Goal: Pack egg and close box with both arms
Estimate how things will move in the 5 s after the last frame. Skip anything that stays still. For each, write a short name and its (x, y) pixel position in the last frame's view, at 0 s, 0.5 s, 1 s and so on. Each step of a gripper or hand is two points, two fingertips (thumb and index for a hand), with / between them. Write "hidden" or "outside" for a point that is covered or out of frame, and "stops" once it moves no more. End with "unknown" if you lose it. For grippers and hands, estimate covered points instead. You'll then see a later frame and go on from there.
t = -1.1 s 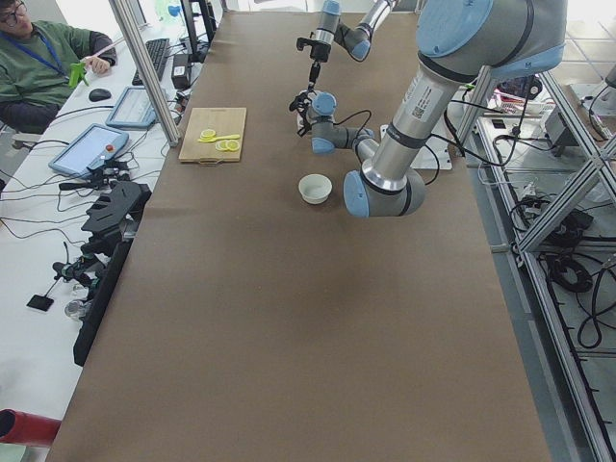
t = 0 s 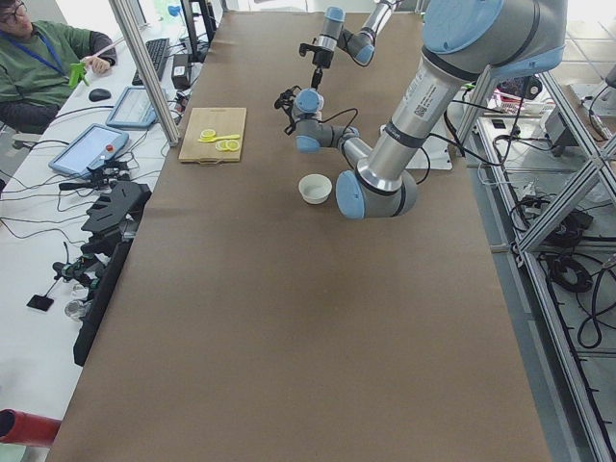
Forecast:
robot's left gripper: (294, 129)/(294, 128) (280, 140)/(289, 129) (265, 144)/(276, 131) (254, 151)/(267, 133) (241, 172)/(255, 150) (222, 219)/(238, 195) (202, 271)/(223, 246) (225, 342)/(243, 312) (264, 367)/(277, 332) (272, 363)/(285, 329) (274, 363)/(287, 329)
robot's right gripper: (310, 100)/(310, 101) (307, 104)/(307, 104) (307, 111)/(308, 111) (305, 113)/(306, 113) (295, 100)/(299, 98) (282, 75)/(286, 68) (281, 43)/(282, 33) (300, 19)/(298, 10) (313, 11)/(311, 3) stops

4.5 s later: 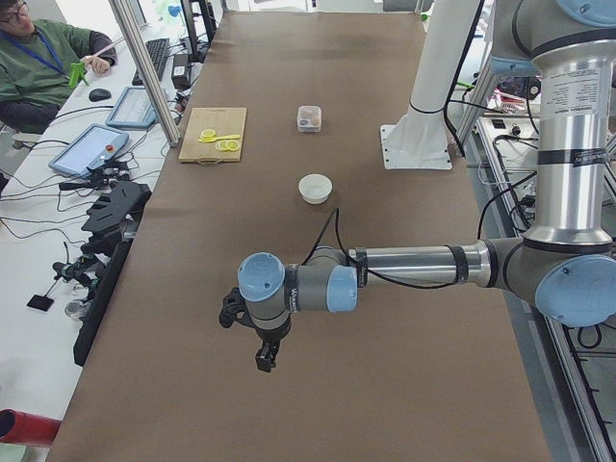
green-handled reacher stick: (99, 56) (90, 52) (81, 47) (73, 44) (67, 44) (61, 44) (56, 49) (57, 50) (61, 49) stops
hand on the left: outside outside outside (67, 77)/(72, 84) (68, 78)/(73, 85) (69, 80)/(73, 86) (70, 87)/(74, 91) (70, 90)/(74, 92) (71, 86)/(75, 90) stops
hand on the right: (82, 61)/(93, 70) (75, 59)/(84, 68) (69, 56)/(75, 65) (63, 49)/(67, 58) (58, 29)/(63, 36) (53, 8)/(59, 14) (43, 13)/(48, 18) (42, 13)/(48, 17) (52, 15)/(58, 18) (61, 17)/(67, 21) (54, 10)/(60, 17)

